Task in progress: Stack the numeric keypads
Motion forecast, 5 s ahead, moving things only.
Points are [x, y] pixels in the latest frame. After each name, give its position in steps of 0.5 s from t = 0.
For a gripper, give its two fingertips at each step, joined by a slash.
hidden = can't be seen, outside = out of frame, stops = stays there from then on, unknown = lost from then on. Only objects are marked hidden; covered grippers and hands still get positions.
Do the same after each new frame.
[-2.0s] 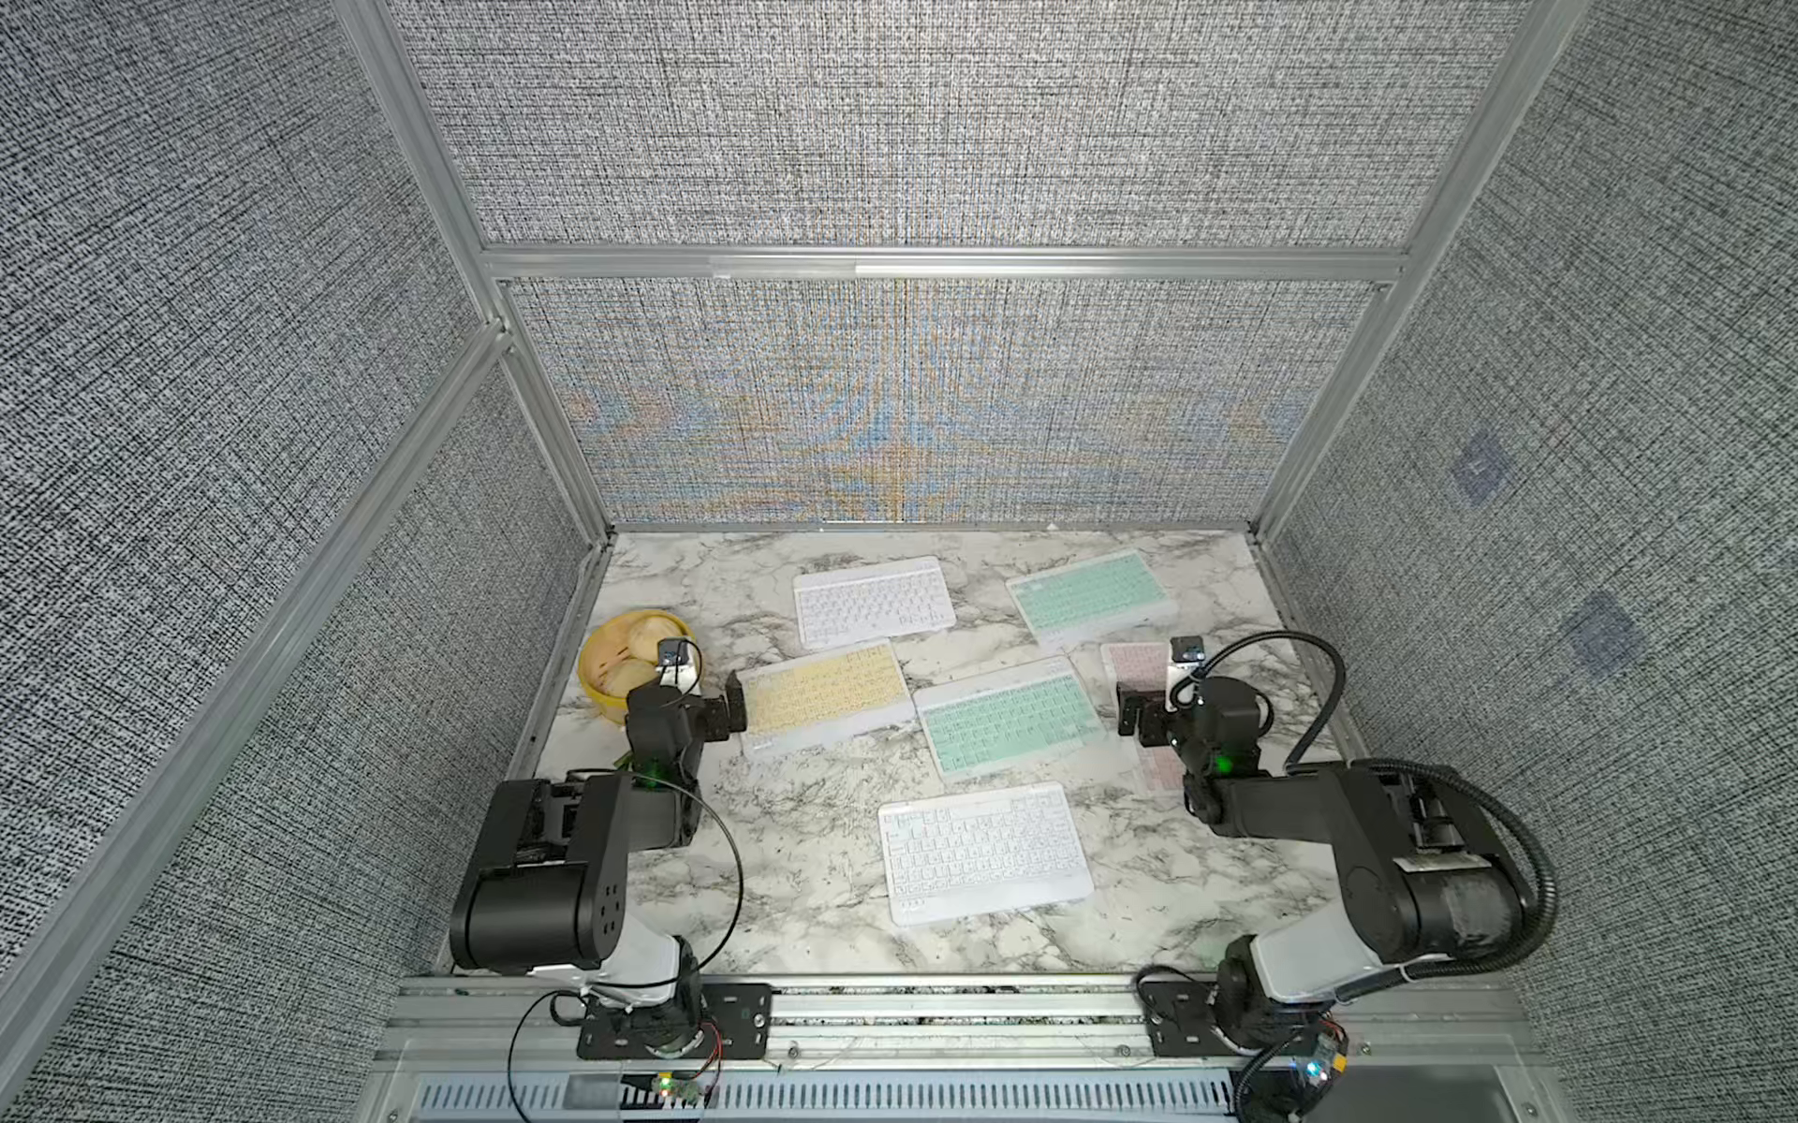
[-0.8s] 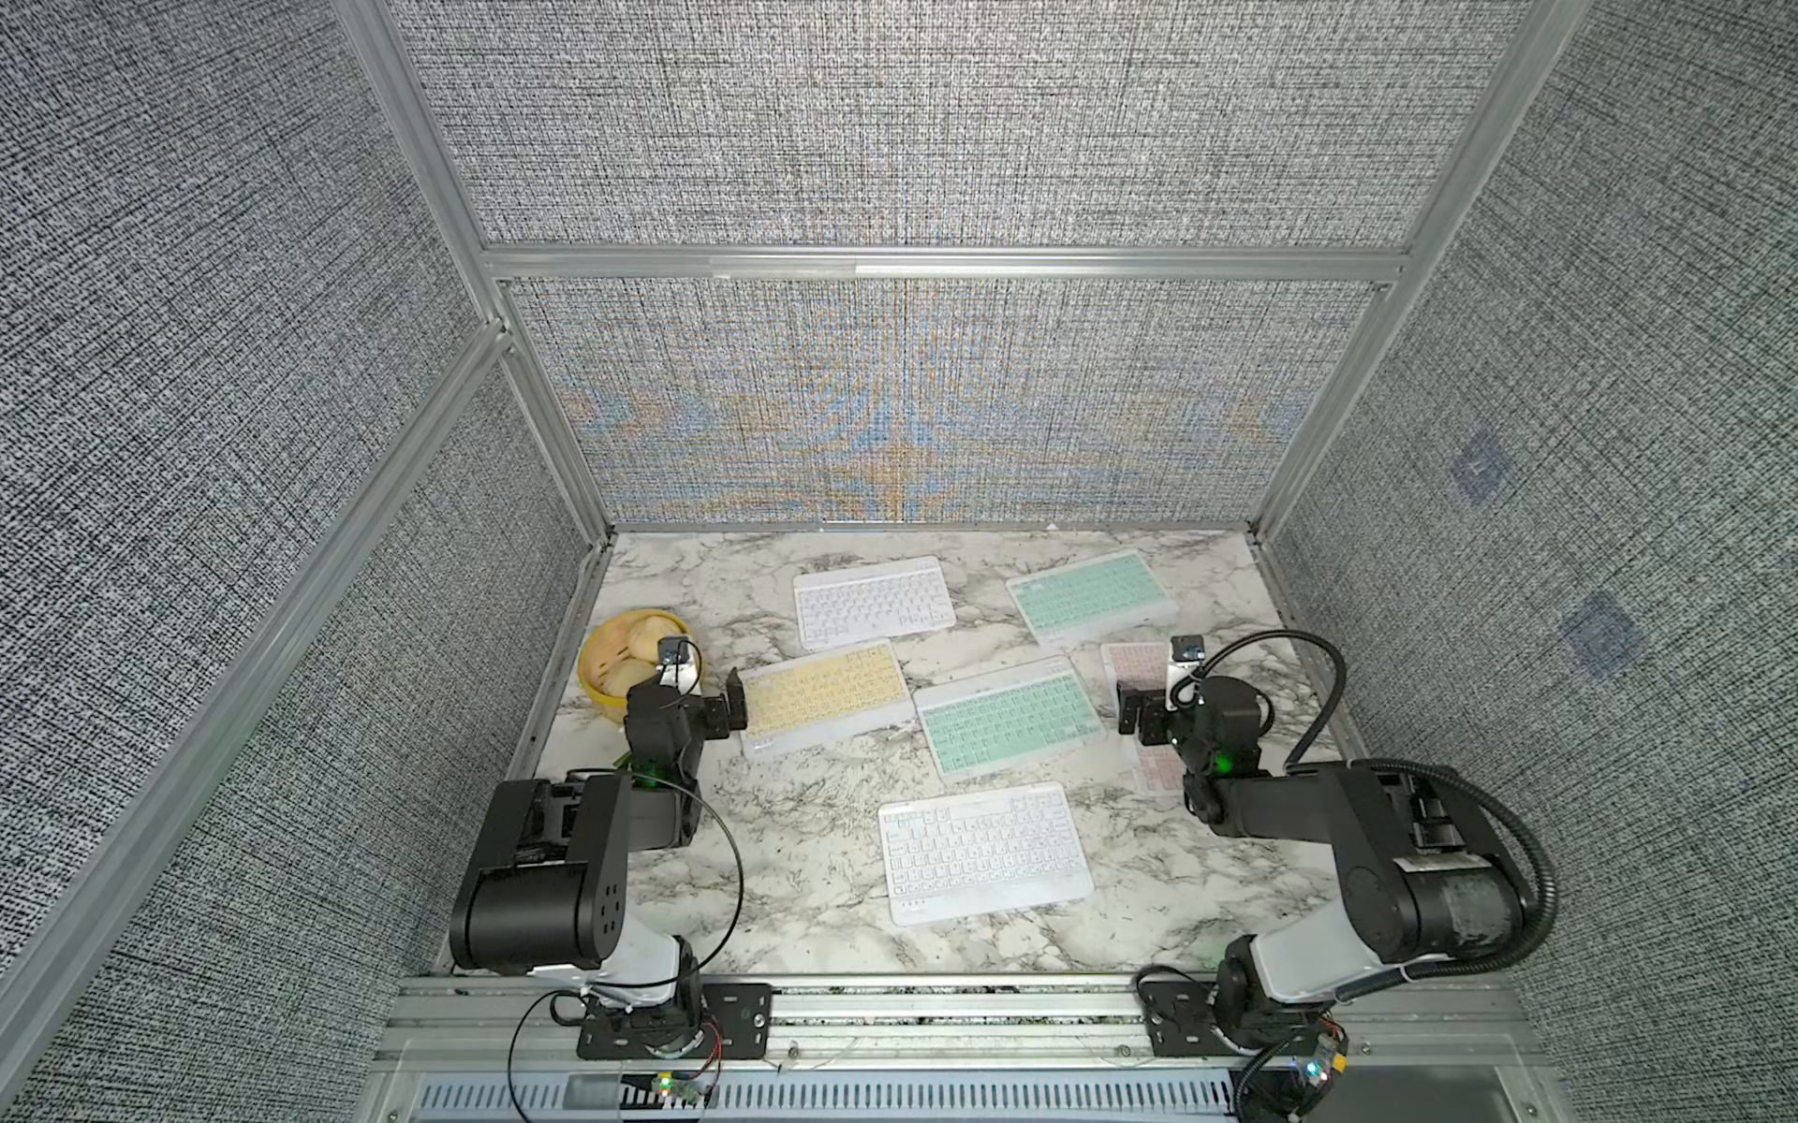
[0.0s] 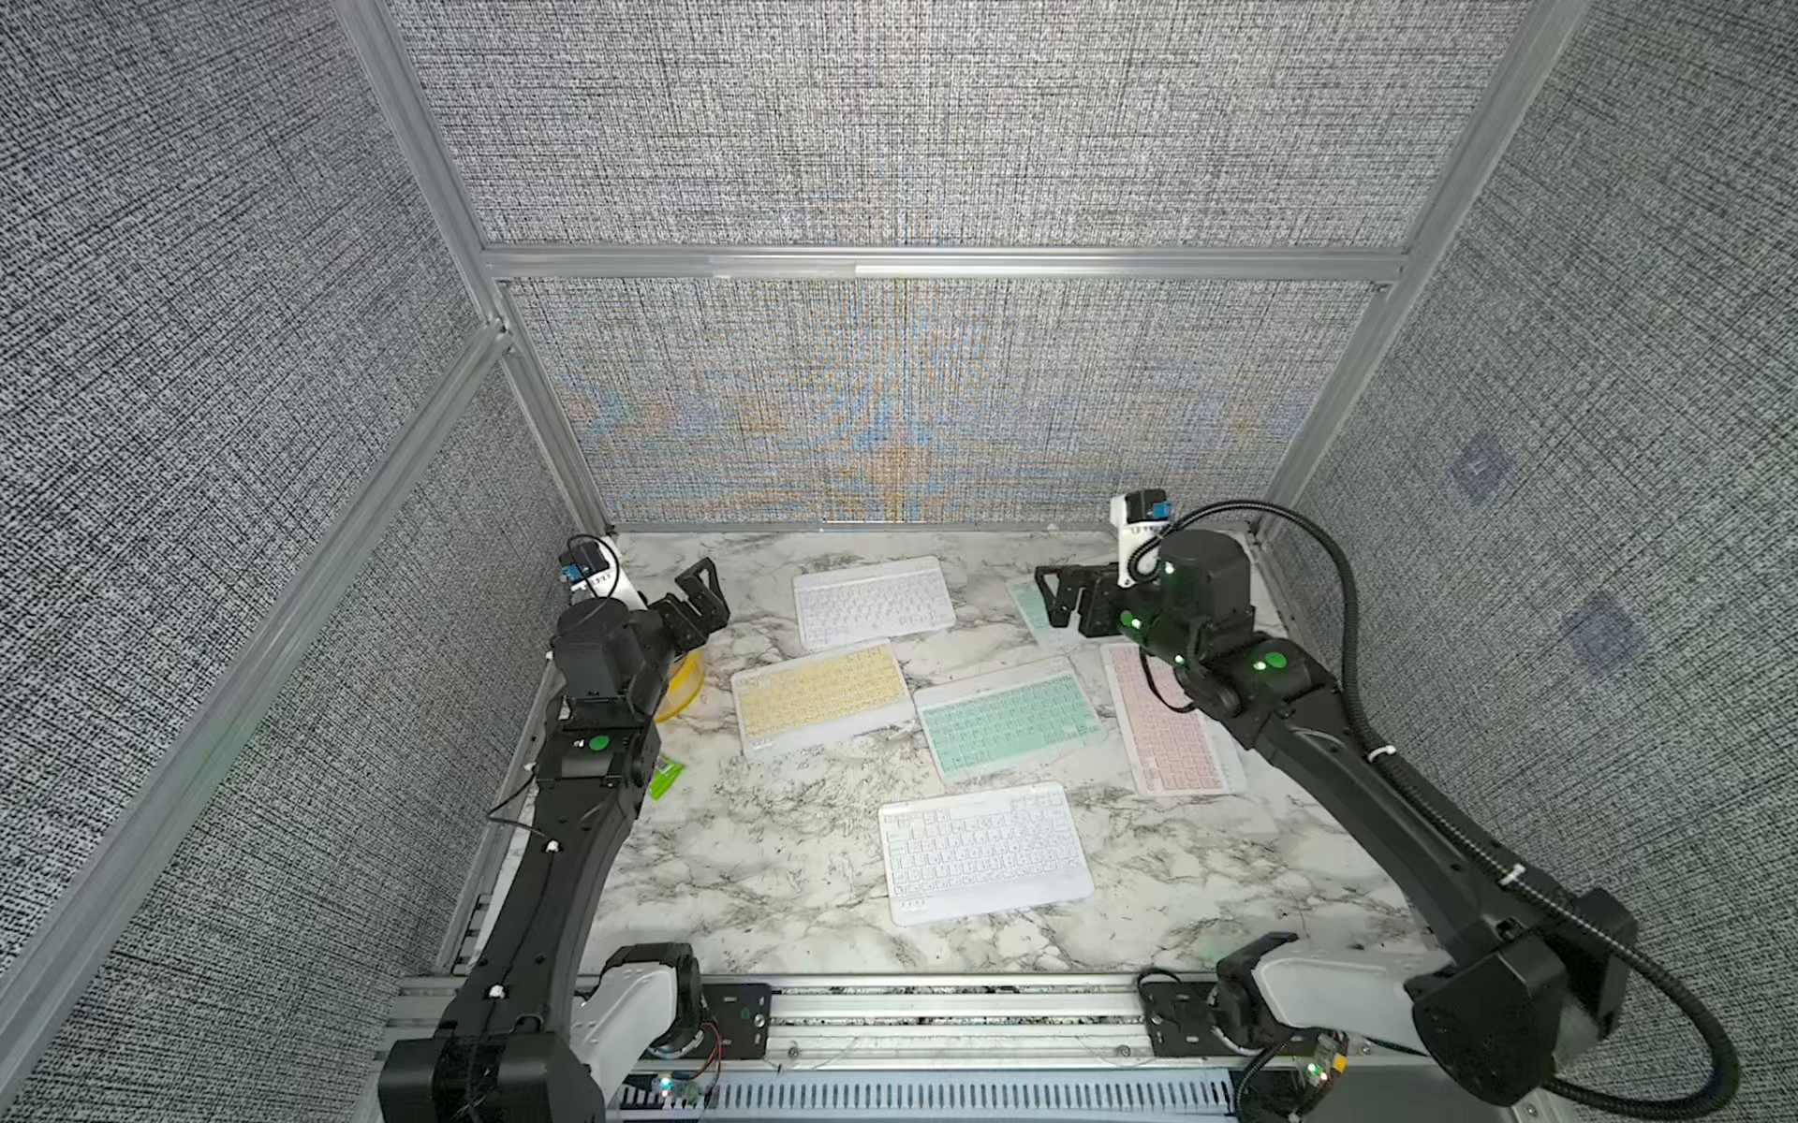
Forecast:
left gripper: [725, 615]/[708, 559] [804, 620]/[815, 573] [846, 570]/[868, 522] [832, 618]/[843, 587] [790, 702]/[825, 677] [813, 729]/[853, 701] [874, 736]/[914, 705] [929, 733]/[966, 702] [941, 727]/[982, 695] [943, 722]/[983, 690] [949, 709]/[990, 676]
right gripper: [1053, 623]/[1037, 570] [969, 640]/[935, 598] [978, 626]/[958, 592] [986, 601]/[978, 576] [934, 631]/[927, 606] [974, 663]/[969, 636] [1039, 677]/[1032, 655] [1059, 697]/[1039, 685] [1074, 711]/[1039, 704] [1091, 714]/[1045, 699] [1094, 710]/[1042, 683]

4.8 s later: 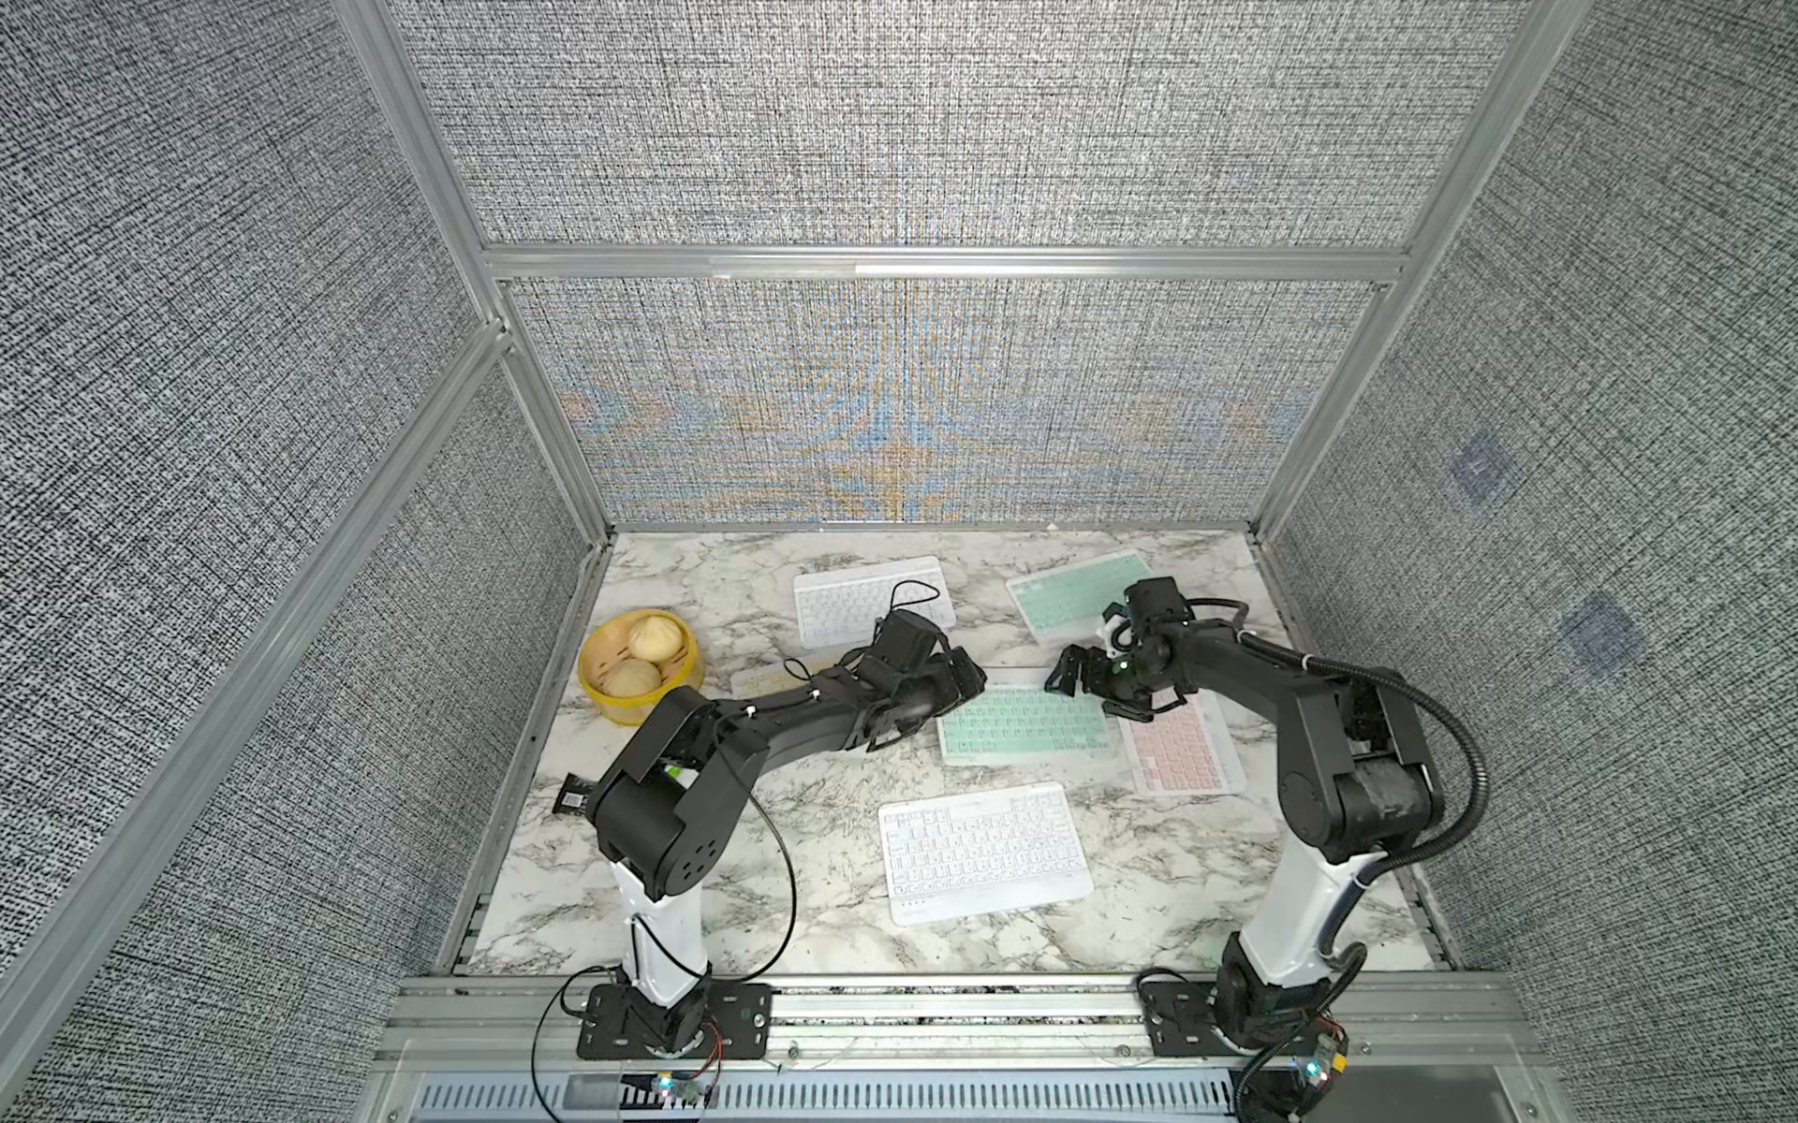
mint green keyboard: [1023, 719] [1016, 712] [1010, 706] [1000, 703] [987, 705] [973, 720] [970, 772] [989, 822] [995, 839] stops
left gripper: [947, 713]/[986, 679] [953, 702]/[996, 670] [960, 692]/[1006, 660] [951, 691]/[997, 663] [929, 707]/[964, 687] [910, 739]/[934, 721] [895, 797]/[925, 777] [908, 845]/[942, 824] [906, 857]/[939, 835] [892, 861]/[920, 834] [889, 869]/[917, 841]
right gripper: [1101, 710]/[1048, 685] [1082, 710]/[1034, 681] [1062, 710]/[1020, 676] [1049, 710]/[1010, 673] [1052, 706]/[1013, 667] [1076, 711]/[1029, 675] [1097, 766]/[1041, 741] [1093, 829]/[1038, 812] [1085, 843]/[1032, 828] [1078, 846]/[1024, 834] [1075, 851]/[1021, 844]

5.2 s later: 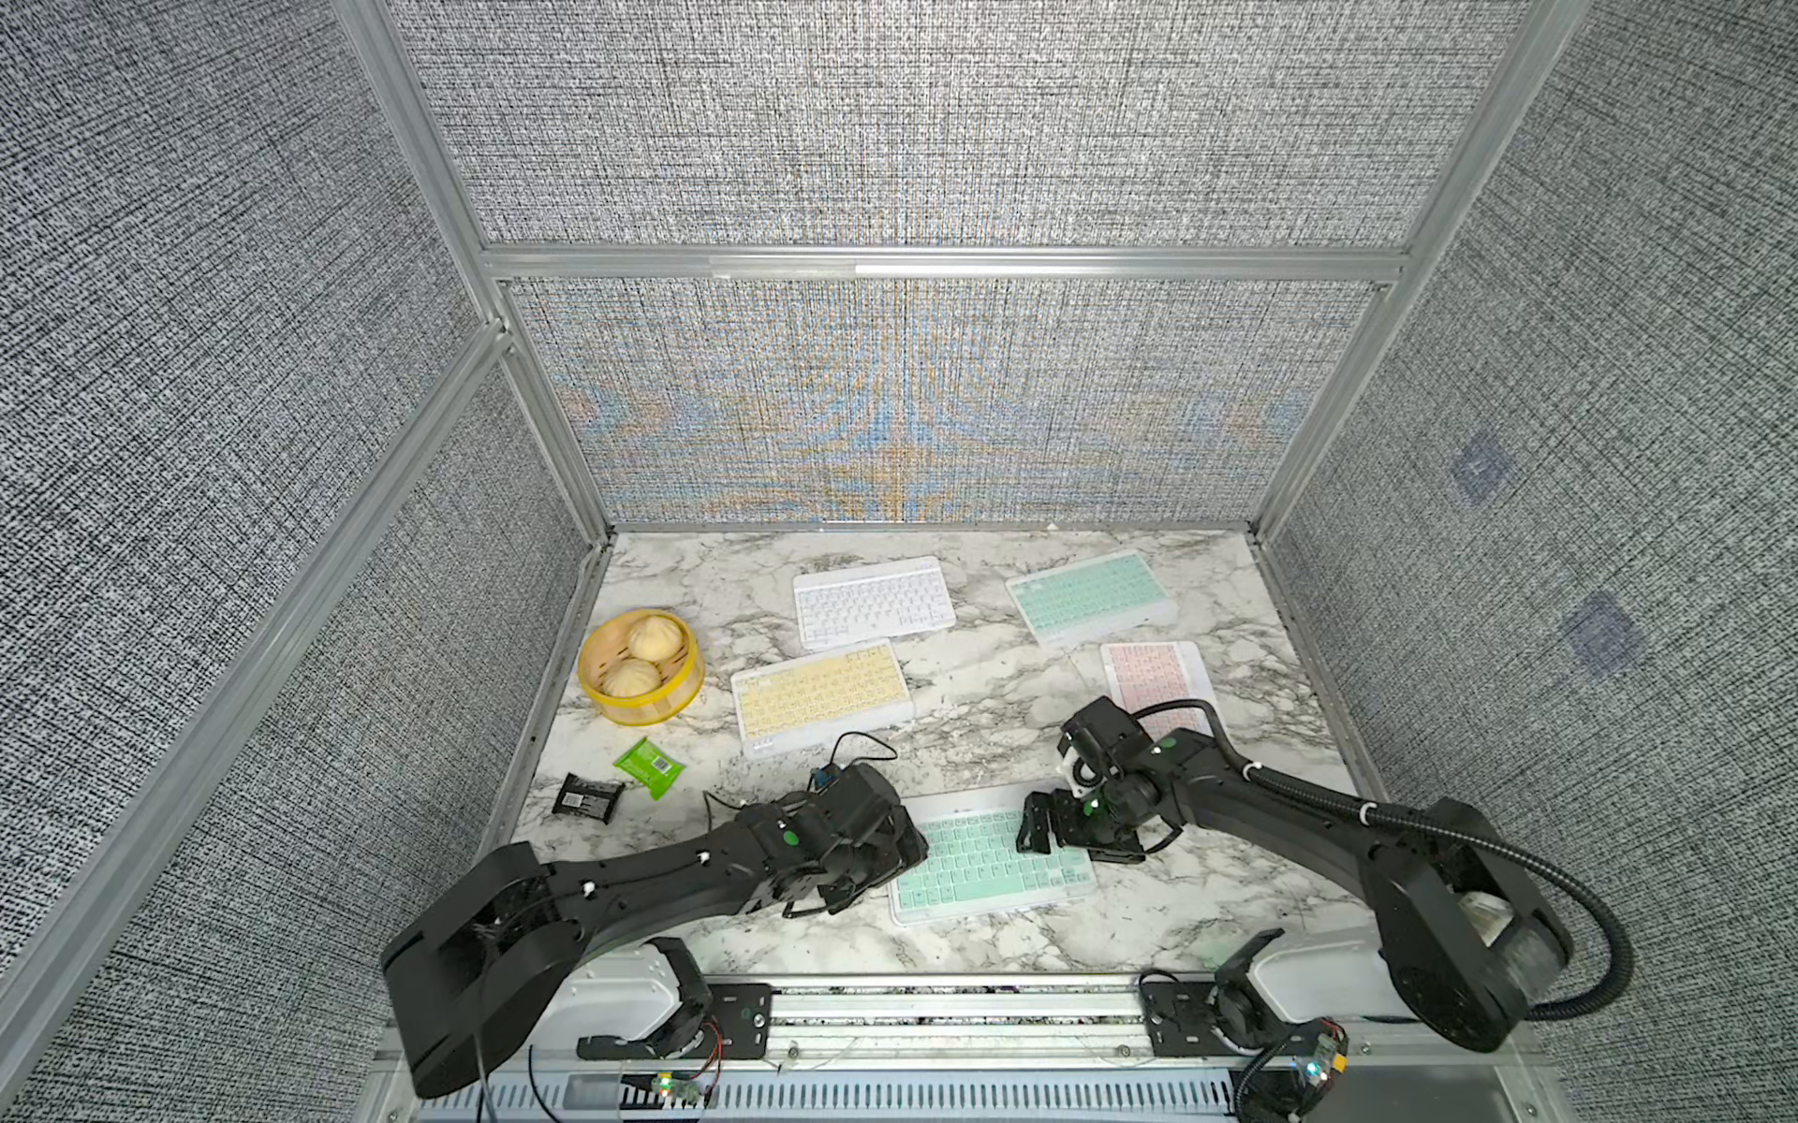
mint green keyboard: [989, 851] [1003, 845] [989, 820] [981, 817] stops
white keyboard: [989, 853] [1003, 848] [989, 823] [981, 820] stops
left gripper: [893, 879]/[924, 851] [916, 859]/[958, 831] [913, 837]/[952, 809] [875, 823]/[914, 792] [836, 809]/[876, 775] [781, 767]/[817, 737] [747, 736]/[782, 707] [752, 731]/[793, 700] [772, 719]/[819, 680] [781, 698]/[832, 653] [745, 699]/[790, 668]
right gripper: [1073, 853]/[1020, 848] [1076, 856]/[1028, 859] [1059, 825]/[1011, 831] [1058, 786]/[1014, 790] [1057, 746]/[1016, 749] [976, 689]/[942, 691] [912, 663]/[879, 667] [904, 693]/[863, 698] [900, 699]/[854, 703] [913, 689]/[863, 682] [902, 685]/[854, 679]

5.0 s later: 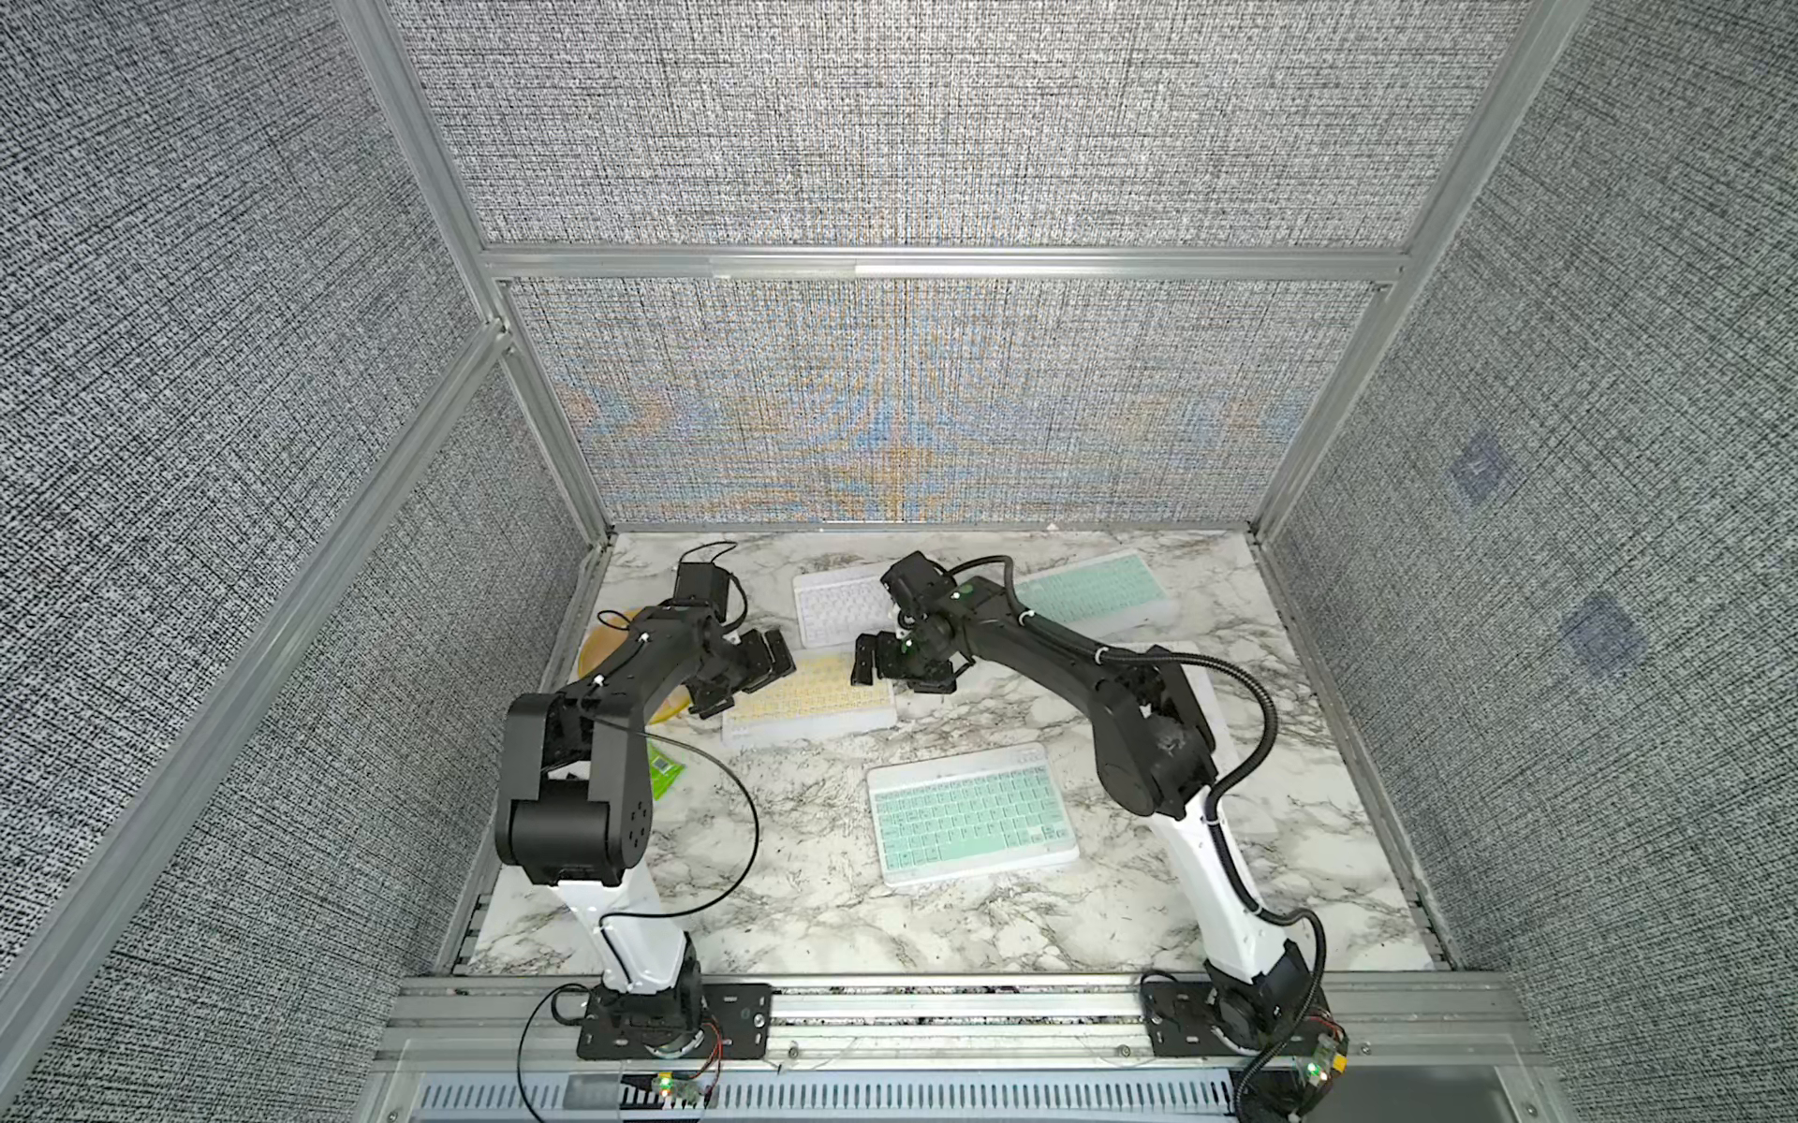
yellow keyboard: [806, 693] [846, 688] [885, 683] [910, 683] [910, 685] [906, 686] [887, 689] [879, 691] [879, 691] [882, 688] [906, 684]
left gripper: [745, 699]/[790, 668] [778, 702]/[824, 675] [811, 704]/[858, 681] [828, 697]/[876, 674] [829, 699]/[877, 676] [844, 698]/[894, 671] [861, 695]/[914, 659] [863, 691]/[919, 646] [804, 707]/[851, 679] [809, 716]/[854, 691] [831, 702]/[878, 677]
right gripper: [902, 685]/[854, 679] [930, 689]/[886, 685] [958, 693]/[918, 690] [1003, 684]/[964, 675] [988, 671]/[948, 665] [975, 683]/[929, 684] [973, 686]/[924, 681] [986, 691]/[933, 674] [975, 688]/[921, 677] [964, 693]/[913, 685] [990, 689]/[943, 677]

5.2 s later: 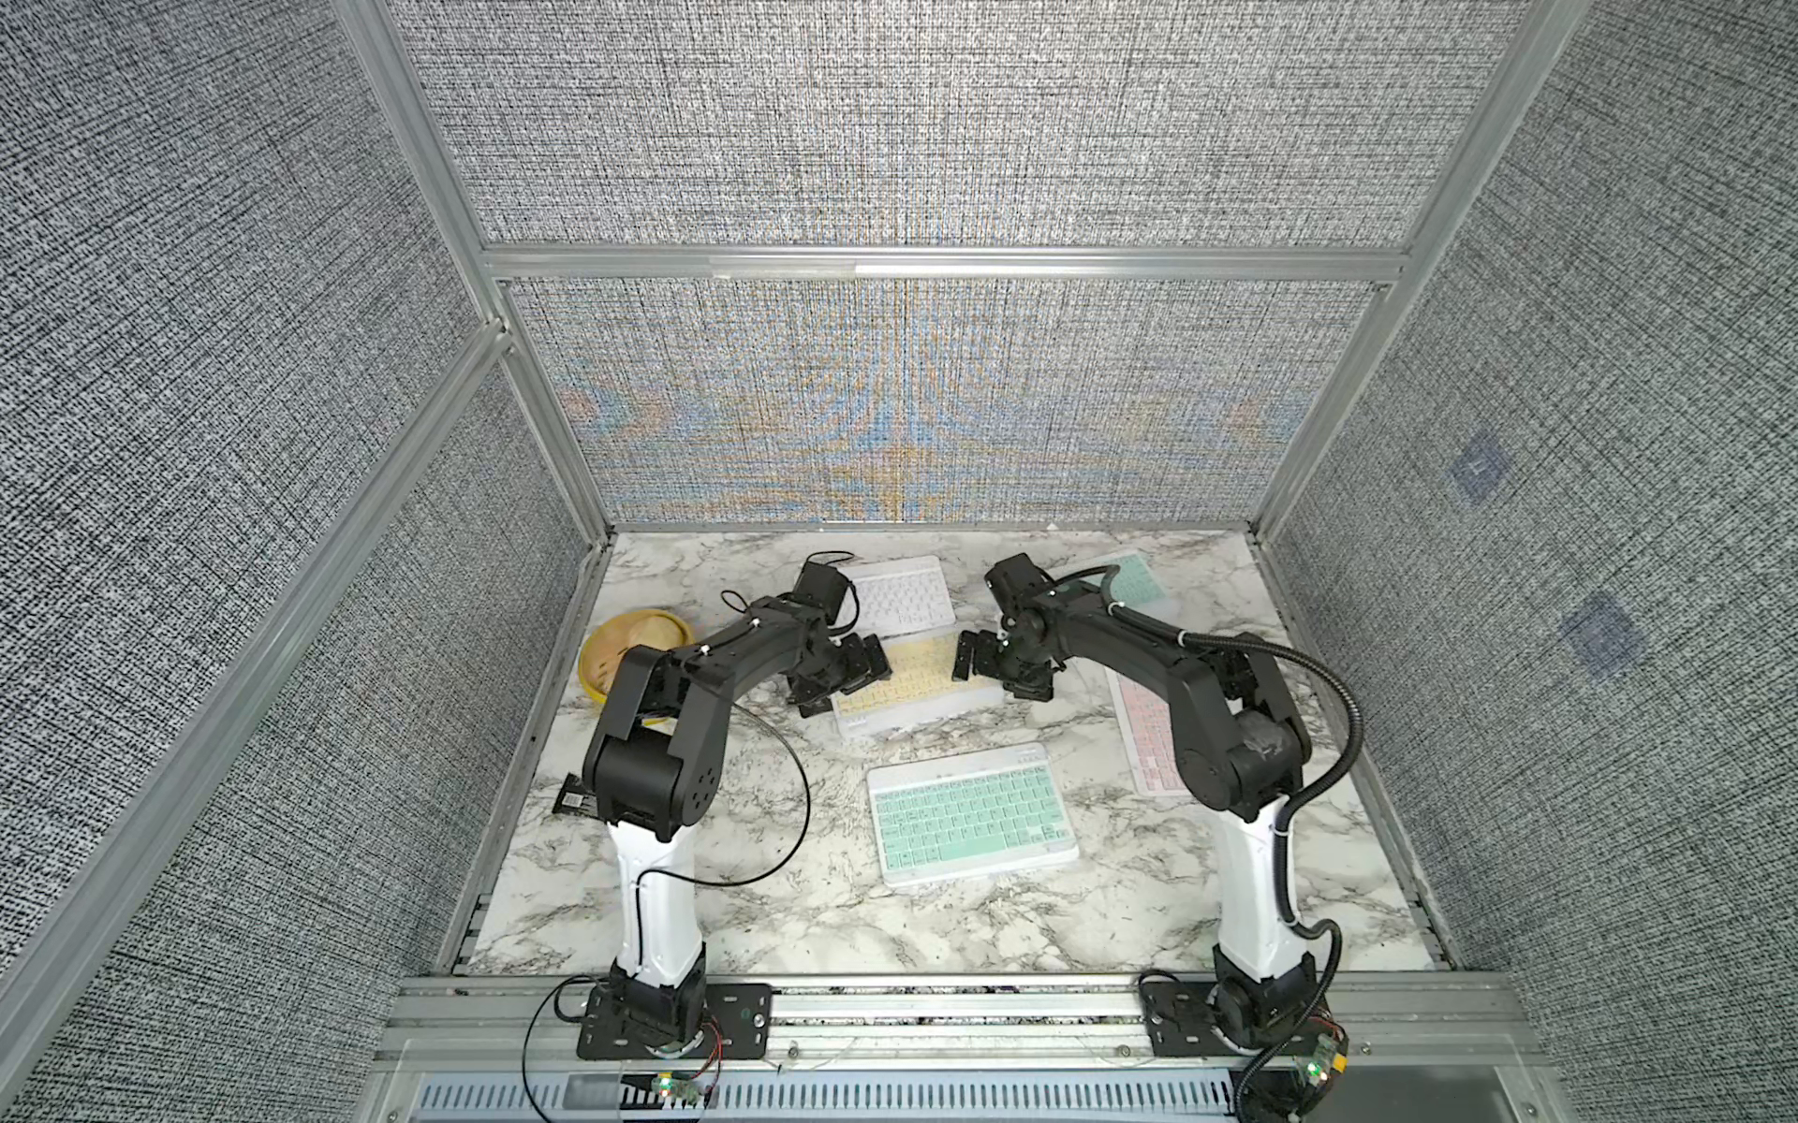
yellow keyboard: [916, 682] [941, 674] [933, 677] [919, 686] [915, 686] [914, 676] [915, 677] [898, 695] [876, 709] [863, 716] [863, 716]
left gripper: [840, 696]/[888, 671] [863, 693]/[910, 671] [856, 692]/[905, 670] [843, 692]/[894, 668] [840, 694]/[889, 667] [841, 697]/[886, 665] [851, 700]/[892, 660] [877, 693]/[915, 646] [857, 698]/[899, 650] [805, 740]/[853, 701] [788, 767]/[836, 733]
right gripper: [1000, 688]/[955, 674] [1020, 674]/[978, 663] [999, 663]/[956, 658] [984, 675]/[937, 670] [984, 677]/[937, 662] [976, 659]/[937, 635] [979, 656]/[939, 628] [974, 667]/[931, 639] [976, 679]/[928, 651] [965, 695]/[913, 671] [949, 704]/[896, 686]

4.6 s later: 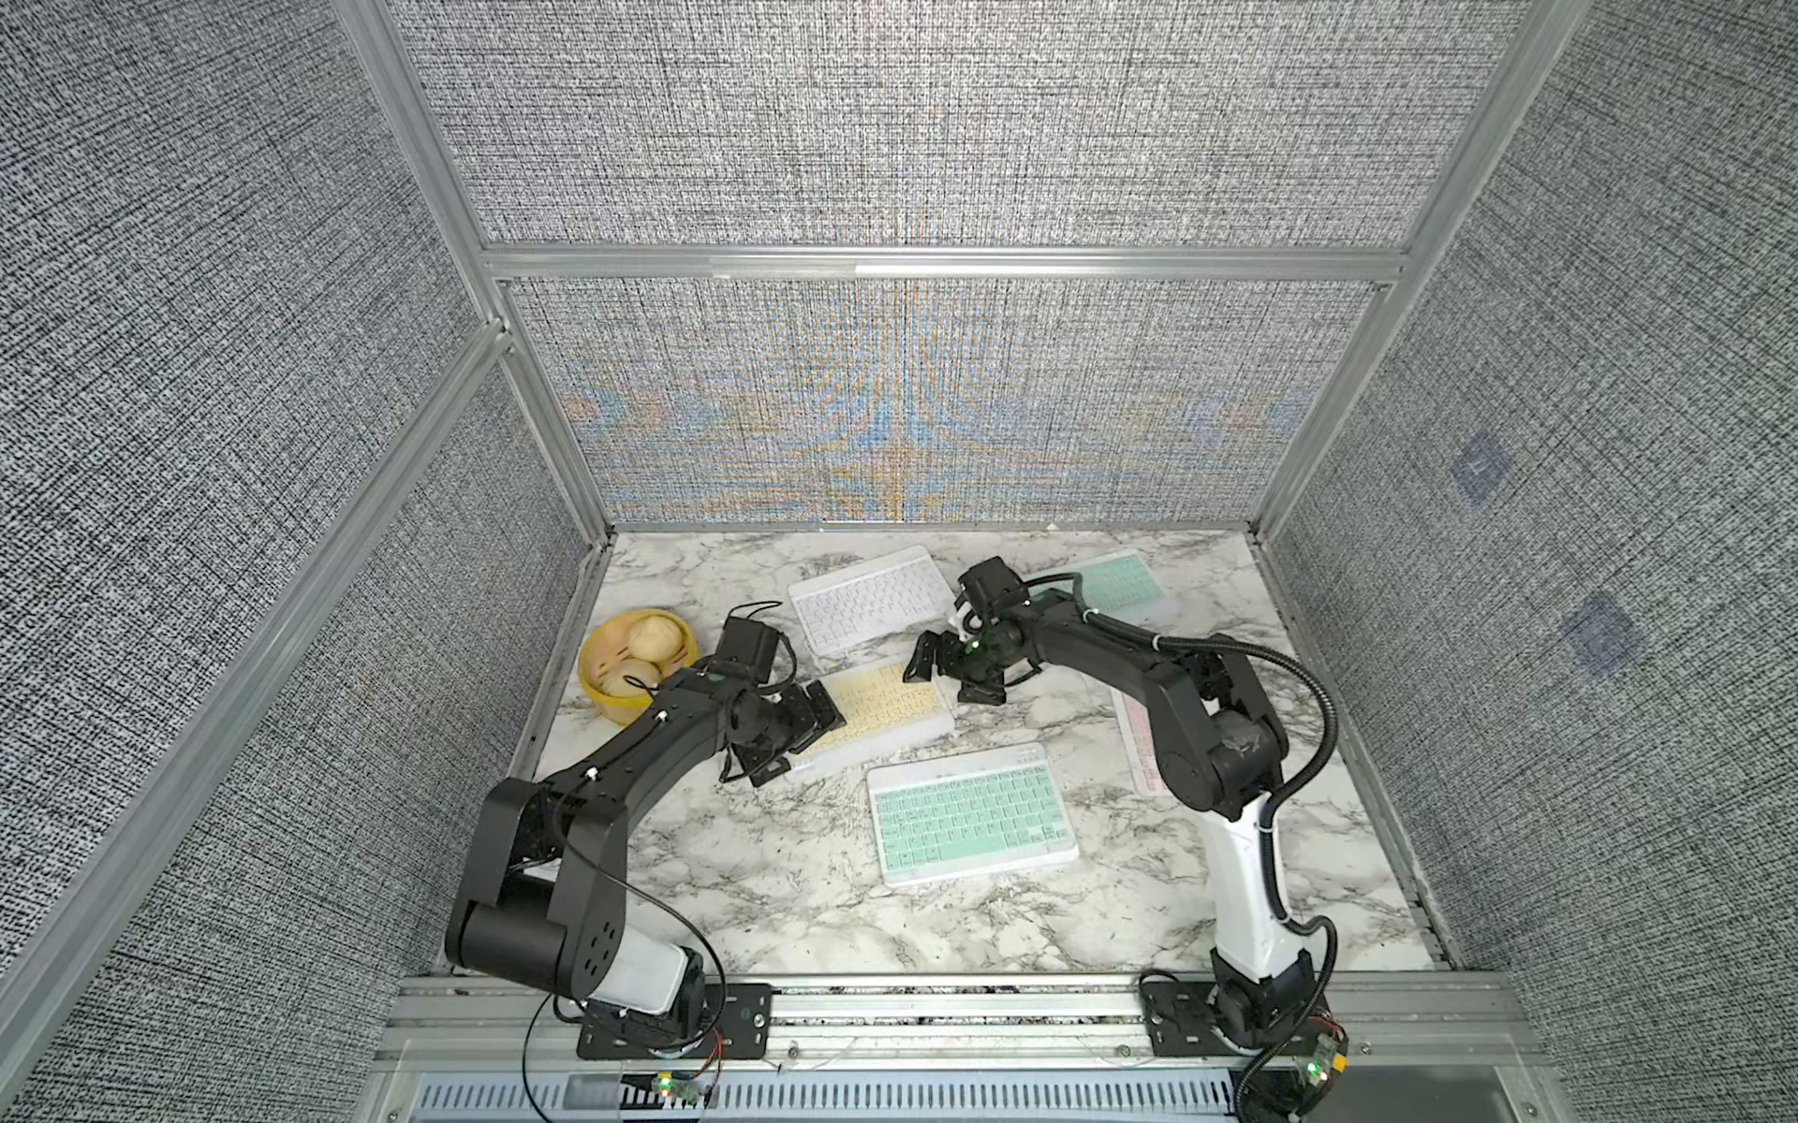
yellow keyboard: [863, 716] [863, 716] [863, 716] [861, 716] [861, 711] [870, 683] [896, 646] [921, 595] [902, 629] [885, 644] [874, 637]
left gripper: [795, 758]/[843, 722] [787, 769]/[834, 736] [787, 769]/[834, 736] [787, 766]/[833, 731] [789, 761]/[833, 723] [802, 739]/[841, 694] [823, 691]/[863, 643] [871, 587]/[899, 542] [888, 594]/[918, 549] [861, 604]/[895, 561] [792, 617]/[832, 582]
right gripper: [958, 699]/[905, 677] [947, 705]/[893, 688] [947, 705]/[893, 691] [947, 703]/[893, 686] [946, 697]/[894, 676] [947, 672]/[901, 646] [966, 651]/[924, 620] [978, 646]/[938, 612] [965, 662]/[933, 623] [960, 672]/[931, 630] [958, 675]/[925, 633]

